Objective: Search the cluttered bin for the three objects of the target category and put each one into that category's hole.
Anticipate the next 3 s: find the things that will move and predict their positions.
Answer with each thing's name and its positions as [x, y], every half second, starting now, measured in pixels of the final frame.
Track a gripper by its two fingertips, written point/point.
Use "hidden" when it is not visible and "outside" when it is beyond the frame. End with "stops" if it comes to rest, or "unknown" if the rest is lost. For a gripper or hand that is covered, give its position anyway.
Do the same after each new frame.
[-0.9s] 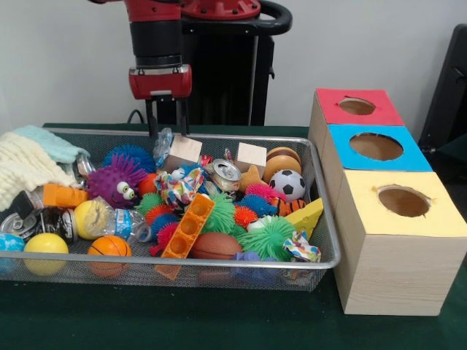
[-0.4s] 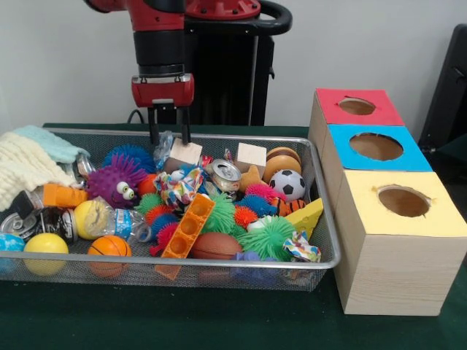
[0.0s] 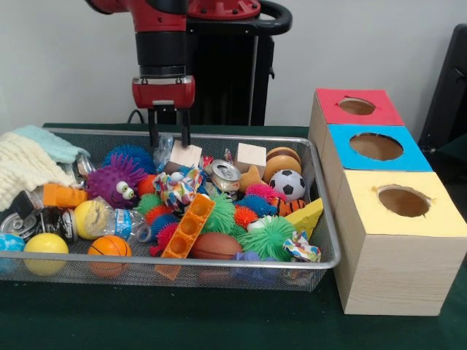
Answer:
crushed clear plastic bottle: [163, 154] [163, 155] [158, 156] [159, 156] [151, 155] [131, 138] [115, 117]
gripper: [182, 144]/[159, 145] [182, 144]/[159, 145] [164, 147]/[159, 147] [165, 147]/[160, 147] [152, 143]/[146, 143] [133, 126]/[127, 125] [117, 104]/[111, 103]

